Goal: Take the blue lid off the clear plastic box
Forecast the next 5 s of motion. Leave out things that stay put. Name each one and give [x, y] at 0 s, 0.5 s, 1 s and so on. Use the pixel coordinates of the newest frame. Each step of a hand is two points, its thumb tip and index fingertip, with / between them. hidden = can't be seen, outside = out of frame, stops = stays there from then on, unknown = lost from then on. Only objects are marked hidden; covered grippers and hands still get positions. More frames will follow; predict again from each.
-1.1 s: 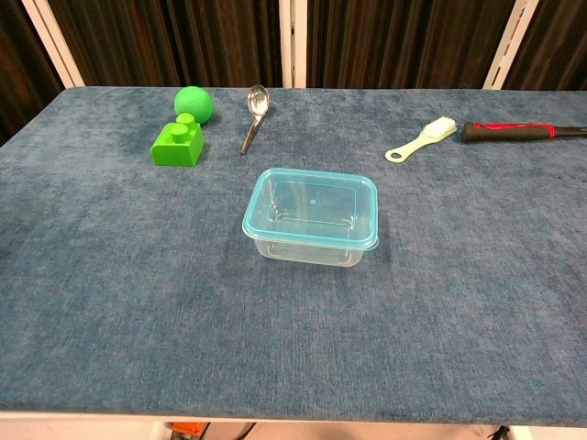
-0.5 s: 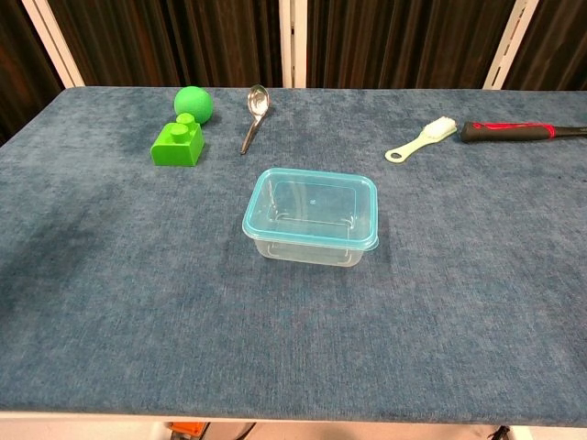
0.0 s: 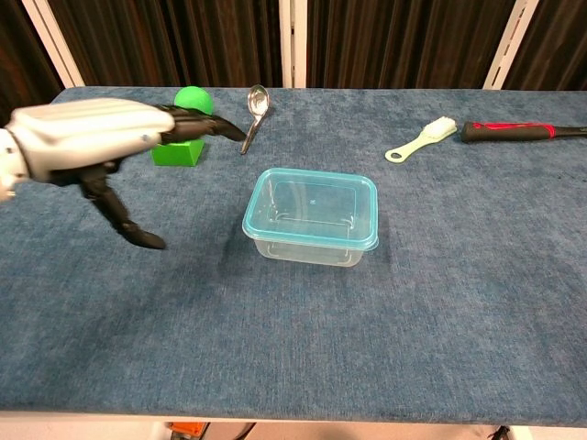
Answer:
blue translucent lid: [312, 207] [312, 207] [313, 204] [311, 197] [314, 195] [318, 195] [318, 196] [318, 196] [318, 195] [319, 192] [322, 186]
clear plastic box: [311, 217] [311, 217] [312, 214] [311, 208] [313, 205] [317, 205] [318, 206] [318, 206] [318, 206] [319, 206] [324, 205]
left robot hand: [163, 246]/[244, 137] [255, 255]/[335, 153] [304, 250]/[360, 163] [286, 240]/[339, 157] [282, 236]/[330, 158] [289, 236]/[331, 163] [292, 237]/[332, 164] [292, 239]/[332, 164] [292, 239]/[332, 164] [294, 240]/[334, 165] [298, 239]/[337, 160]
right robot hand: outside outside outside outside [527, 216]/[490, 74] [426, 231]/[391, 91] [377, 241]/[340, 107] [365, 244]/[327, 116] [363, 241]/[327, 113] [364, 233]/[332, 99] [362, 210]/[334, 113]

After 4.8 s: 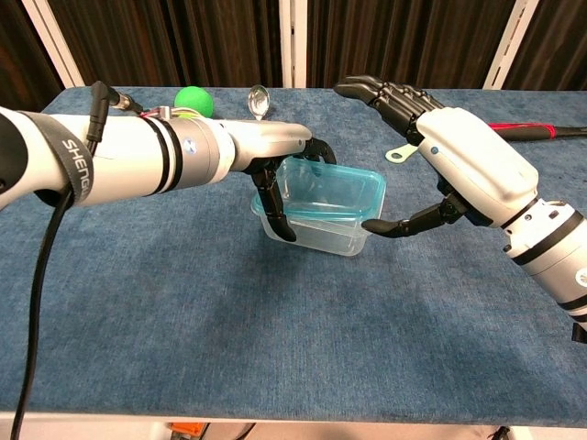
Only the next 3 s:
blue translucent lid: [319, 190] [327, 181] [332, 170] [341, 134] [419, 70] [482, 104] [480, 130]
clear plastic box: [319, 206] [330, 203] [334, 209] [333, 218] stops
left robot hand: [294, 240]/[334, 165] [304, 238]/[342, 152] [296, 226]/[337, 137] [241, 197]/[275, 106] [160, 157]/[184, 64] [46, 143]/[53, 39] outside
right robot hand: [363, 225]/[336, 89] [361, 188]/[332, 148] [364, 178]/[351, 170] [378, 108]/[364, 92] [463, 25]/[455, 2] [516, 68]/[507, 42] outside

